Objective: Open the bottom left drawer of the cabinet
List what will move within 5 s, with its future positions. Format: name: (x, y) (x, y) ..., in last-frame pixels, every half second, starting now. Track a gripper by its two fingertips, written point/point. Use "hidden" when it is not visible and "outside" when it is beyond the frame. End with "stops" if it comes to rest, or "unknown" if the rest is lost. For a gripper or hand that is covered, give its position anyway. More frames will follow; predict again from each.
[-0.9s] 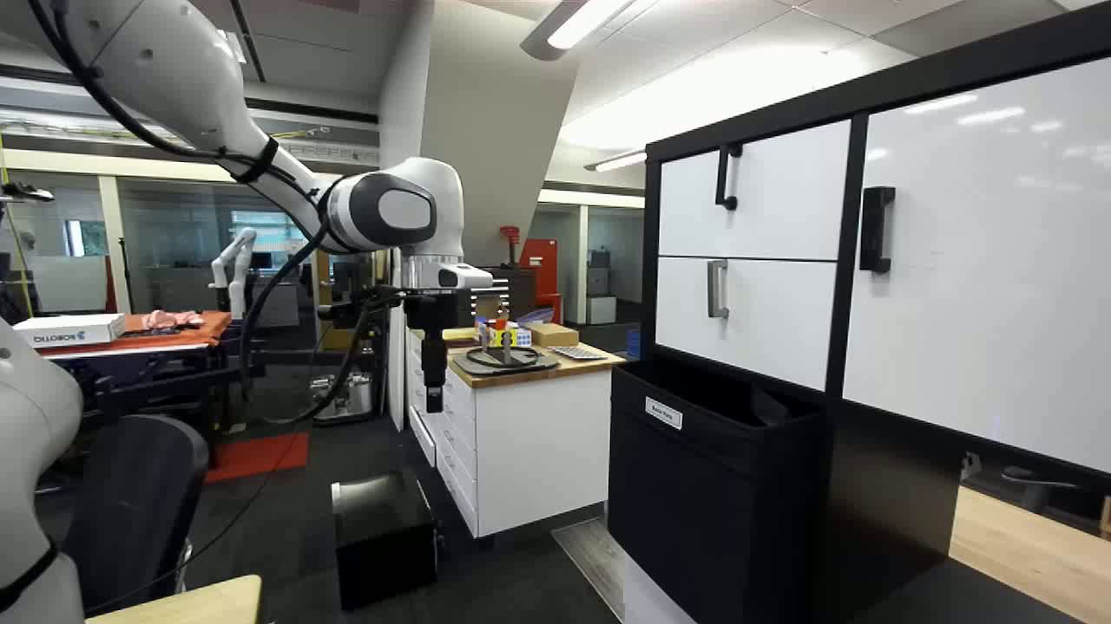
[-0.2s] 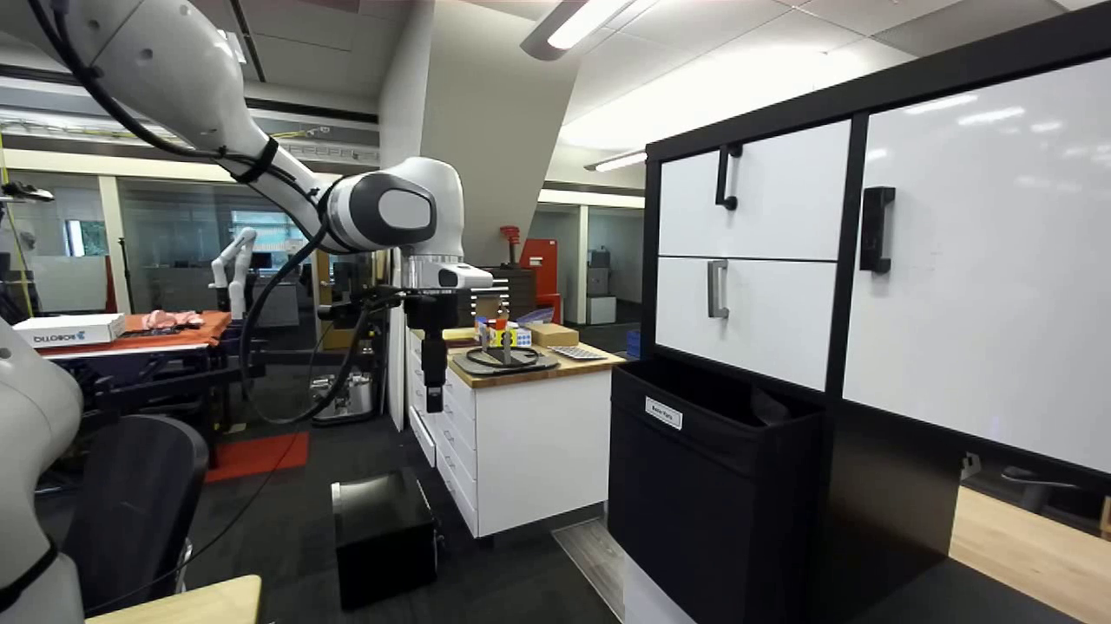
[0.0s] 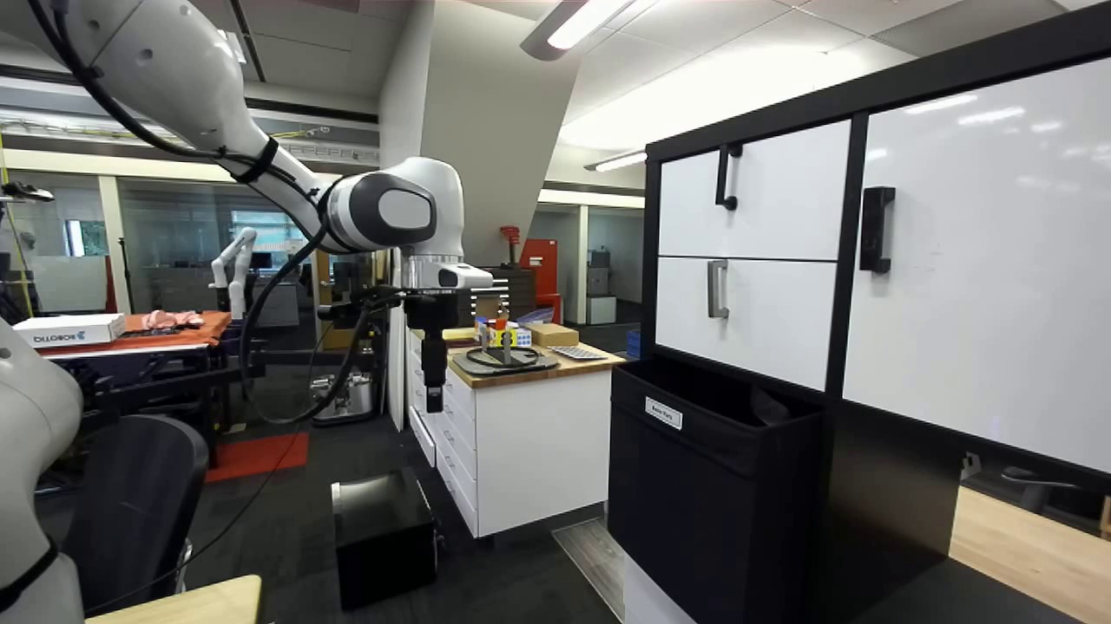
gripper: (437, 409)/(436, 395) (443, 408)/(441, 393) (480, 403)/(475, 386) (526, 382)/(514, 368) (580, 351)/(560, 341) (622, 337)/(595, 328) (622, 339)/(595, 330) (622, 339)/(595, 330) (649, 322)/(618, 317) (688, 300)/(653, 295) (707, 298)/(670, 293)

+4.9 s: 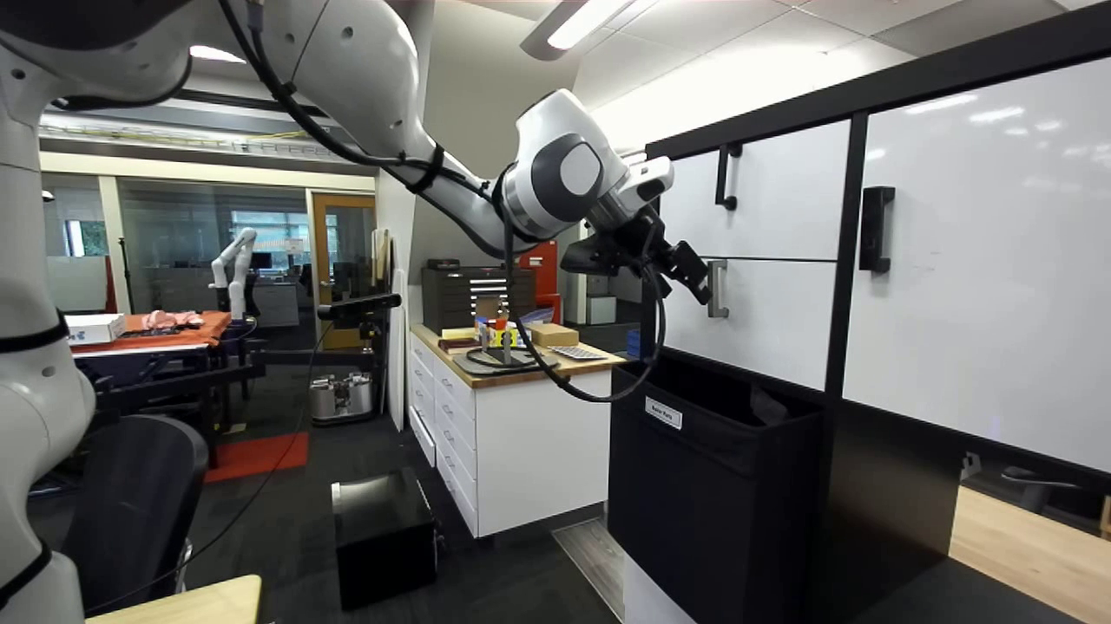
white drawer with silver handle: (743, 319) (743, 319) (743, 319) (743, 319) (742, 319) (738, 320) (730, 322) (718, 324) (706, 326) (696, 329) (690, 331)
gripper: (705, 300)/(668, 294) (722, 285)/(682, 284) (725, 301)/(701, 299) (722, 305)/(715, 304) (721, 305)/(714, 305) (716, 305)/(709, 305) (701, 305)/(695, 305) (679, 307)/(673, 307) (657, 309)/(651, 309) (640, 312)/(634, 311) (627, 315)/(622, 313)

